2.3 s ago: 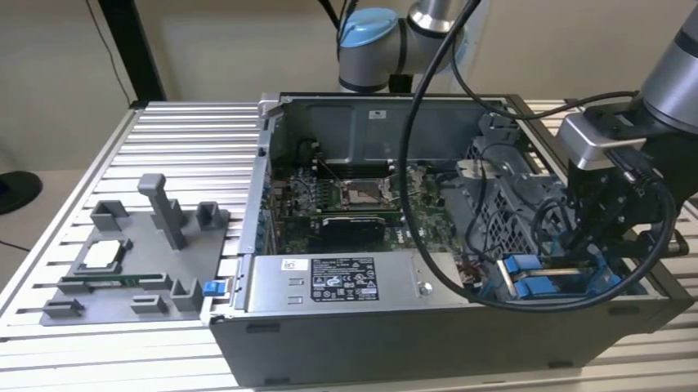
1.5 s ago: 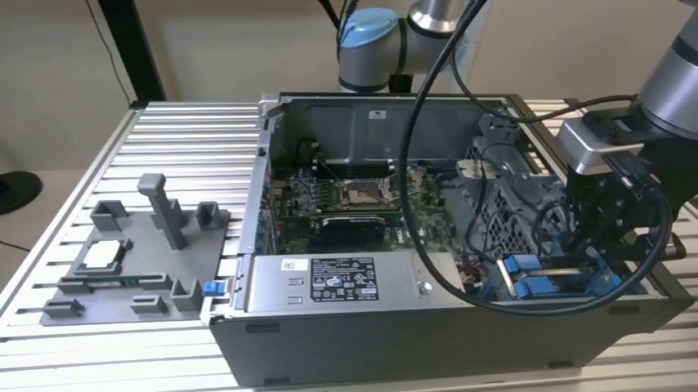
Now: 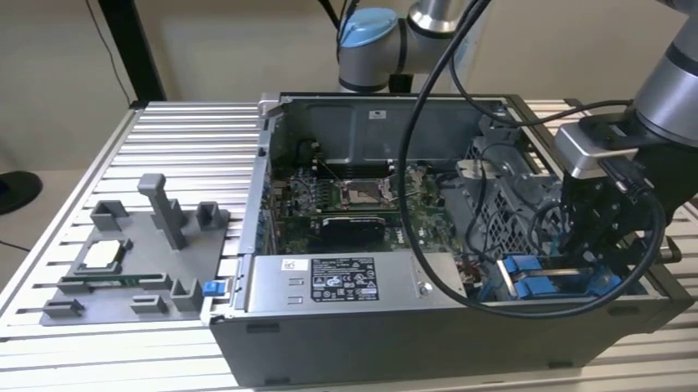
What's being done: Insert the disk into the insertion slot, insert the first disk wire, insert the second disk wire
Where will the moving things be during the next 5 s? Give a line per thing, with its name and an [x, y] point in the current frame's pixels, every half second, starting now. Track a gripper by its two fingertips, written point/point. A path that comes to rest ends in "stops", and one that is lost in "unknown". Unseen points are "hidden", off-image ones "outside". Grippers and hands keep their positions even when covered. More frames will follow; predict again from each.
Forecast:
gripper: [572, 259]/[572, 259] [572, 259]/[572, 259] [572, 259]/[572, 259] [558, 222]/[602, 286] [562, 214]/[609, 279] [569, 203]/[618, 269] [572, 198]/[622, 264] [575, 198]/[626, 264] [581, 190]/[634, 256] [590, 188]/[644, 253] [596, 187]/[652, 253]

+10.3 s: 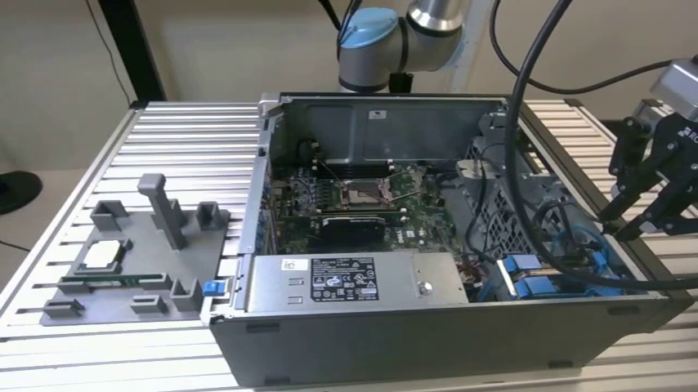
gripper: [597, 189]/[653, 254] [597, 189]/[652, 254] [597, 189]/[650, 254] [597, 187]/[648, 253] [597, 187]/[647, 253] [597, 187]/[646, 253] [611, 225]/[611, 225] [611, 225]/[611, 225] [611, 225]/[611, 225] [612, 223]/[612, 223] [613, 218]/[613, 218]

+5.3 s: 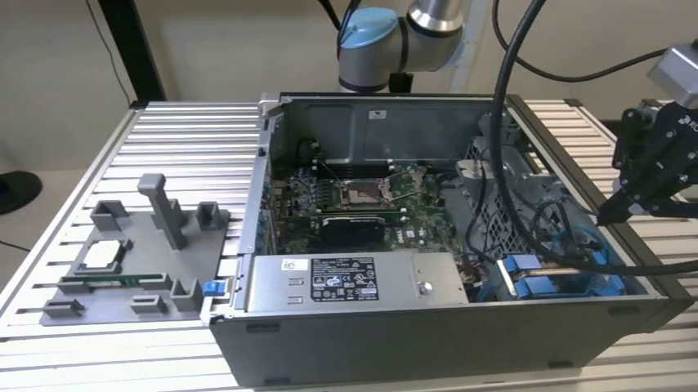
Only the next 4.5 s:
thin black disk data wire: [557, 201] [554, 199] [551, 196] [548, 194] [543, 191] [539, 189] [534, 188] [532, 188] [533, 193] [531, 196]
gripper: [610, 216]/[610, 216] [604, 213]/[604, 213] [598, 208]/[598, 208] [595, 203]/[595, 203] [590, 199]/[590, 199] [582, 196]/[582, 196] [574, 197]/[574, 197] [573, 198]/[573, 198] [574, 203]/[574, 203] [571, 209]/[571, 209]

